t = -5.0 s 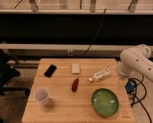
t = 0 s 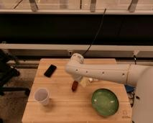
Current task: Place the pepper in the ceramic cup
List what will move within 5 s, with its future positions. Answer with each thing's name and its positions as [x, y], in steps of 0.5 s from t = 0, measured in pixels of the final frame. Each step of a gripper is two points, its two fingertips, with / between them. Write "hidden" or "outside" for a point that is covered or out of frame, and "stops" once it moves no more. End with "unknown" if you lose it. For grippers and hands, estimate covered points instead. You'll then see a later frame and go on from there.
robot's right gripper: [84, 87]/[72, 77] [83, 87]/[71, 78] [83, 87]/[71, 78] [83, 87]/[71, 78] [83, 88]/[71, 80] stops

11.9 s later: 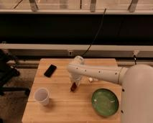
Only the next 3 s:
dark red pepper: [75, 85] [74, 85] [69, 85] [61, 84] [55, 86] [48, 90] [43, 90]
robot's right gripper: [76, 86]/[75, 85] [74, 85]/[73, 85] [69, 84]/[68, 84] [61, 83]/[60, 82] [55, 85]/[54, 85] [48, 89]/[47, 89] [43, 89]/[41, 89]

